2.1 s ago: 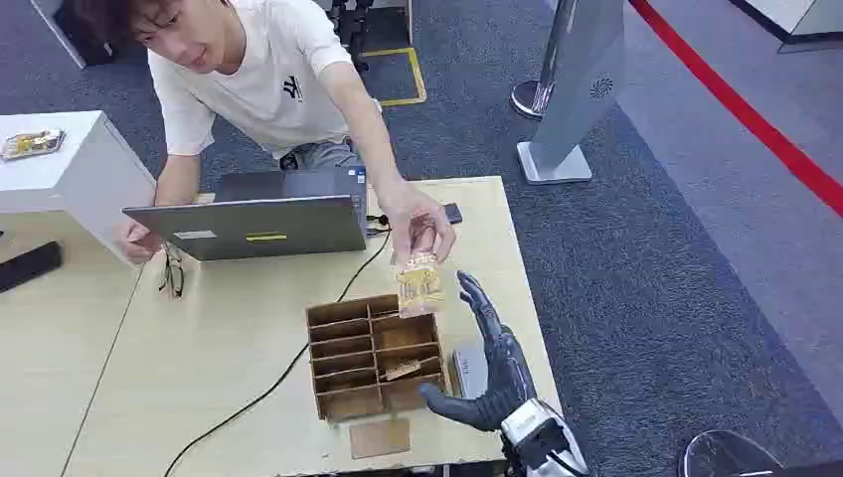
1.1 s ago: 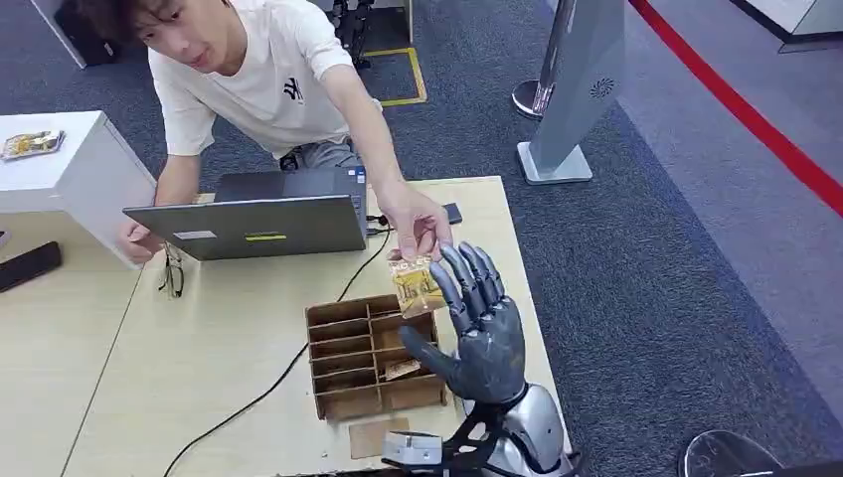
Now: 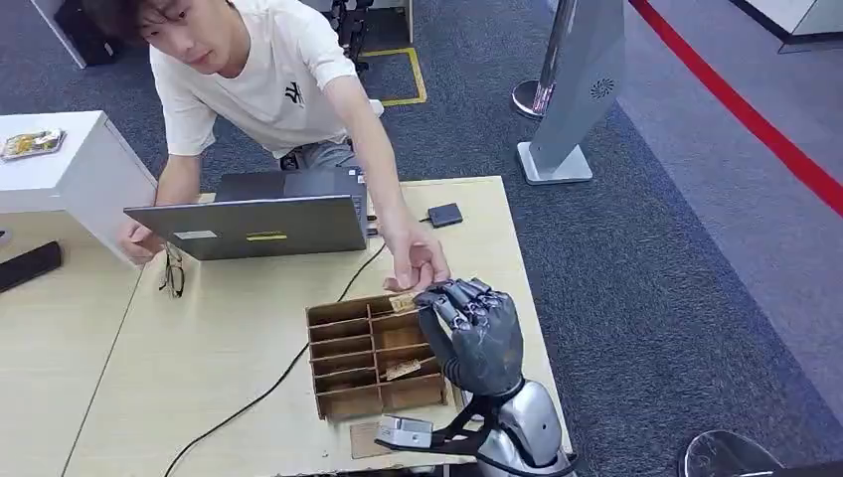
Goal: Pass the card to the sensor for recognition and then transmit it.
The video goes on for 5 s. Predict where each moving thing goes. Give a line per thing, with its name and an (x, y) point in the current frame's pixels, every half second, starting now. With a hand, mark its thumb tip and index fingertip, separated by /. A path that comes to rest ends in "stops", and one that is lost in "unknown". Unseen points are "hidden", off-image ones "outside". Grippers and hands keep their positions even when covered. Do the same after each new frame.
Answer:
yellow printed card: (415, 300) (416, 300) (457, 289) (493, 294) (506, 315) (519, 337) (518, 349) (508, 357) (497, 364) (488, 366) (478, 367)
robot hand: (423, 308)/(418, 299) (424, 308)/(419, 298) (474, 295)/(472, 284) (515, 297)/(514, 287) (528, 316)/(525, 306) (540, 335)/(537, 324) (538, 345)/(534, 335) (527, 350)/(522, 340) (515, 355)/(510, 344) (504, 354)/(496, 345) (492, 352)/(482, 344)
human hand on the left: (140, 232)/(129, 248) (134, 230)/(121, 245) (232, 184)/(225, 195) (302, 151)/(300, 159) (306, 145)/(304, 154) (309, 139)/(308, 150) (302, 140)/(297, 153) (286, 146)/(277, 161) (271, 152)/(257, 170) (302, 150)/(297, 165) (336, 148)/(339, 161)
human hand on the right: (403, 286)/(421, 286) (391, 202)/(408, 210) (361, 147)/(372, 152) (351, 140)/(361, 145) (354, 139)/(362, 146) (357, 138)/(364, 147) (357, 137)/(364, 148) (356, 136)/(363, 148) (355, 136)/(361, 148) (361, 137)/(365, 148) (364, 139)/(367, 150)

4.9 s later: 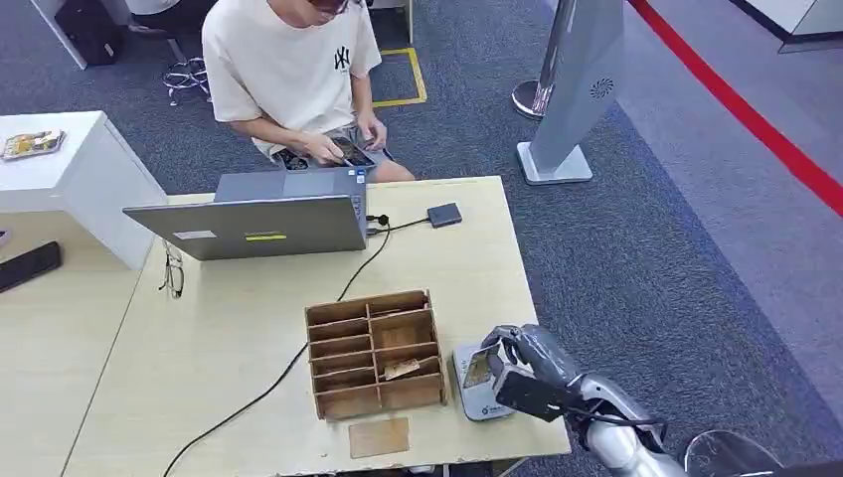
robot hand: (495, 352)/(485, 344) (478, 352)/(469, 345) (490, 343)/(479, 337) (485, 356)/(475, 350) (479, 369)/(470, 362) (474, 366)/(465, 359) stops
human hand on the left: (337, 148)/(341, 159) (333, 148)/(328, 166) (328, 157)/(329, 166) (330, 155)/(332, 165) (335, 153)/(341, 163) (325, 155)/(324, 167) (294, 148)/(297, 162) (228, 165)/(225, 177) (158, 194)/(142, 203) (148, 205)/(136, 214) (139, 215)/(129, 226)
human hand on the right: (367, 138)/(369, 149) (352, 142)/(360, 157) (353, 146)/(358, 159) (351, 144)/(358, 159) (349, 142)/(358, 159) (344, 142)/(357, 158) (345, 141)/(358, 159) (349, 143)/(359, 161) (352, 148)/(360, 164) (352, 154)/(364, 170) (353, 161)/(367, 176)

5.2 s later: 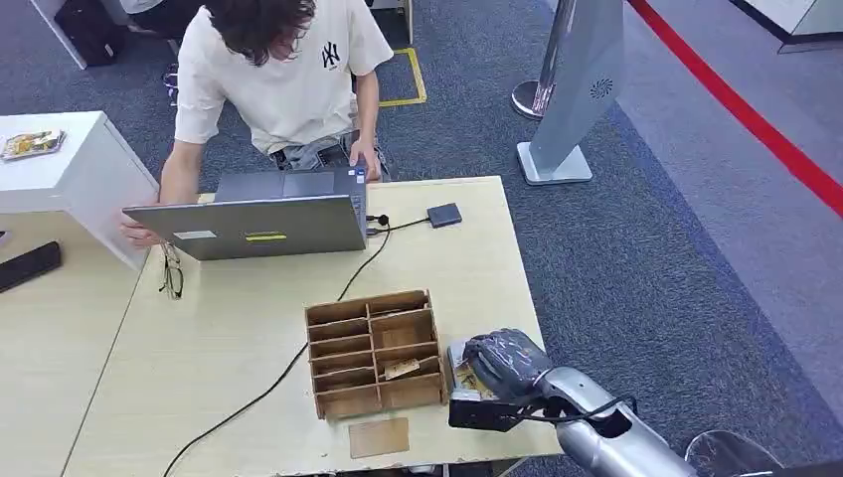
yellow printed card: (473, 376) (473, 376) (473, 376) (473, 374) (474, 368) (474, 363) (486, 350) (485, 325) (471, 297) (457, 263) (426, 211)
robot hand: (473, 362)/(464, 356) (473, 362)/(464, 356) (473, 363)/(463, 357) (474, 360)/(464, 353) (476, 355)/(467, 347) (477, 349)/(469, 341) (493, 333)/(485, 325) (496, 307)/(488, 299) (485, 278)/(475, 270) (473, 243)/(463, 235) (439, 196)/(431, 186)
human hand on the left: (136, 219)/(126, 231) (124, 215)/(100, 229) (130, 220)/(113, 232) (132, 221)/(120, 231) stops
human hand on the right: (353, 163)/(369, 178) (357, 163)/(371, 179) (361, 142)/(368, 155) (366, 131)/(371, 142) (371, 136)/(378, 145) (375, 140)/(386, 149) (366, 153)/(378, 164) (363, 165)/(376, 176) (371, 172)/(385, 181) (388, 181)/(404, 193) (412, 183)/(429, 204)

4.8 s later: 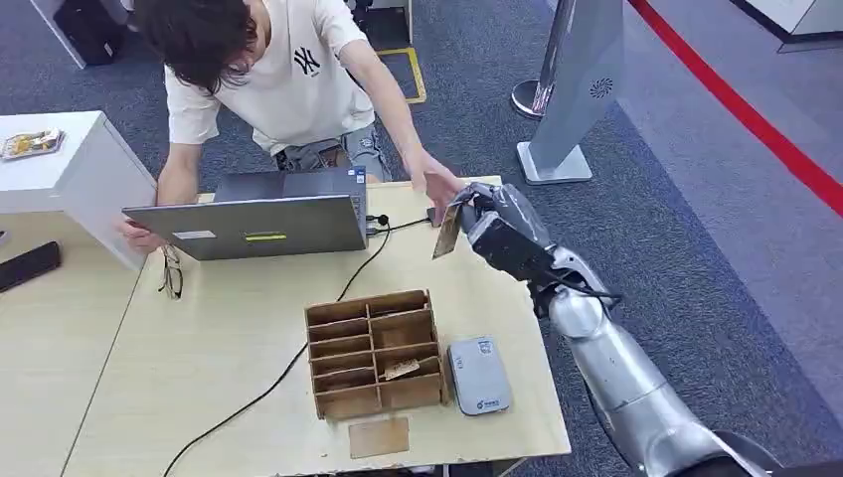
yellow printed card: (448, 229) (393, 184) (374, 221) (354, 188) (335, 154) (332, 148) (353, 129) (402, 151) (427, 180) (439, 199) (439, 199)
robot hand: (465, 209)/(456, 200) (399, 175)/(394, 163) (378, 240)/(375, 190) (379, 275)/(395, 203) (379, 310)/(415, 216) (385, 332)/(424, 235) (414, 386)/(429, 302) (464, 384)/(450, 325) (434, 399)/(445, 316) (402, 399)/(429, 308) (397, 371)/(409, 314)
human hand on the right: (421, 190)/(441, 215) (398, 174)/(411, 188) (381, 209)/(393, 215) (351, 172)/(360, 185) (321, 134)/(327, 156) (320, 134)/(327, 150) (346, 124)/(352, 134) (405, 144)/(414, 151) (392, 160)/(403, 164) (373, 170)/(384, 173) (371, 173)/(382, 177)

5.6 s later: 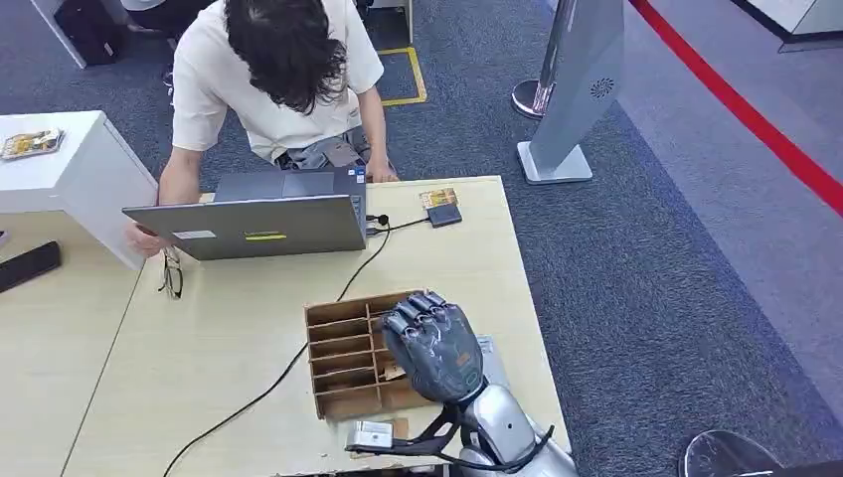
yellow printed card: (399, 315) (399, 315) (399, 315) (399, 315) (399, 315) (399, 315) (399, 315) (399, 315) (399, 311) (404, 305) (417, 290)
robot hand: (390, 339)/(385, 320) (398, 323)/(396, 303) (390, 325)/(388, 306) (383, 327)/(382, 301) (385, 324)/(384, 296) (389, 325)/(390, 295) (399, 323)/(395, 293) (407, 321)/(404, 291) (414, 316)/(410, 299) (417, 311)/(413, 298) (430, 296)/(427, 284)
human hand on the right: (369, 177)/(381, 182) (369, 177)/(381, 182) (369, 177)/(381, 182) (369, 177)/(381, 182) (369, 177)/(381, 182) (369, 177)/(381, 182) (369, 177)/(381, 182) (369, 177)/(381, 182) (369, 177)/(381, 182) (362, 155)/(371, 163) (357, 151)/(372, 161)

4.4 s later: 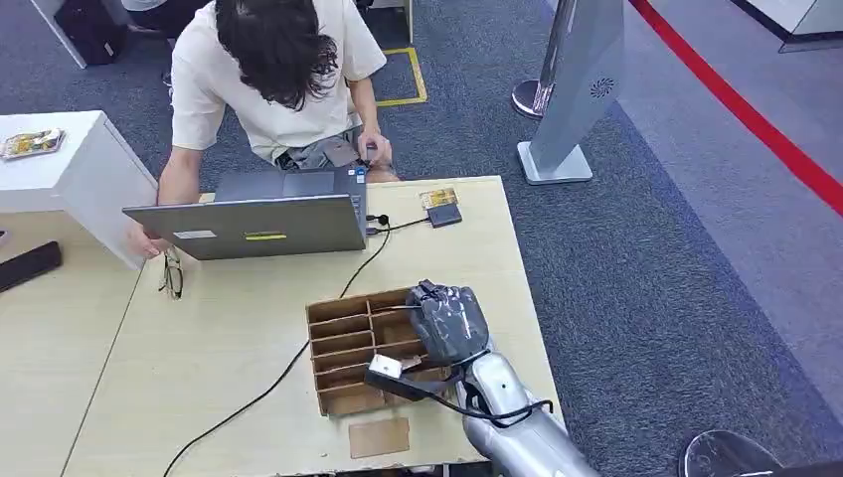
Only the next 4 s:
yellow printed card: (402, 308) (412, 293) (435, 281) (432, 284) (416, 282) (370, 252) (366, 217) (364, 230) (390, 213)
robot hand: (415, 314)/(411, 300) (424, 299)/(420, 287) (456, 283)/(454, 270) (454, 287)/(452, 274) (439, 283)/(436, 270) (391, 252)/(387, 240) (379, 221)/(378, 209) (370, 239)/(365, 226) (373, 257)/(366, 218)
human hand on the right: (364, 157)/(371, 163) (356, 150)/(371, 161) (364, 156)/(375, 161) (378, 161)/(390, 172) (393, 167)/(403, 178) (398, 125)/(399, 150) (398, 162)/(410, 182) (373, 201)/(392, 207) (387, 200)/(403, 204)

